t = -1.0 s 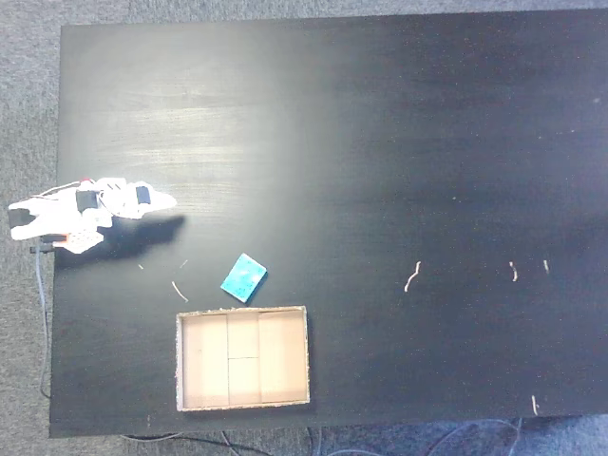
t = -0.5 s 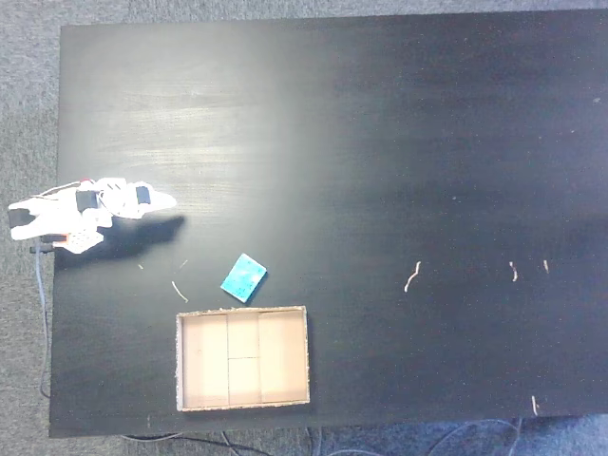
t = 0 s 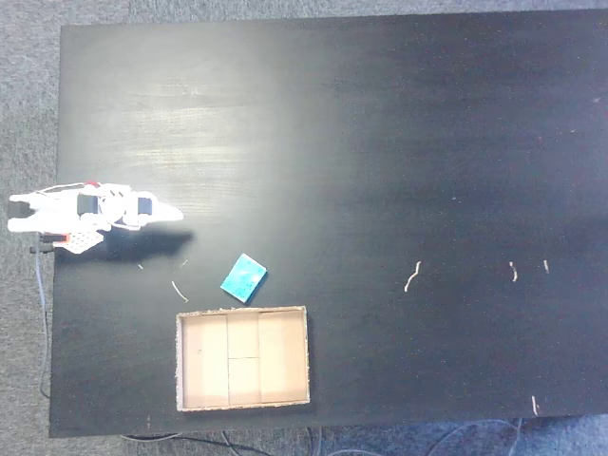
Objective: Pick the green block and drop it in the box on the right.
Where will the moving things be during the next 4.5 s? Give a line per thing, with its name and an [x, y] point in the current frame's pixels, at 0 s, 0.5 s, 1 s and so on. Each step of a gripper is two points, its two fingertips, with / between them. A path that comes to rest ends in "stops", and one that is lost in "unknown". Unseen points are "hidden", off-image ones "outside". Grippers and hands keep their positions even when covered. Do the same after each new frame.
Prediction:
blue-green block: [244, 278] [245, 278] [245, 278] [245, 278] [246, 279] [226, 288] [212, 349] [212, 365] [217, 370] [219, 372]
gripper: [183, 208]/[183, 208] [201, 264]/[188, 283] [219, 275]/[200, 304] [238, 267]/[228, 292] [241, 264]/[237, 278] [229, 255]/[227, 260] [219, 339]/[215, 344] [223, 253]/[221, 263] [177, 193]/[177, 193] [176, 195]/[176, 195]

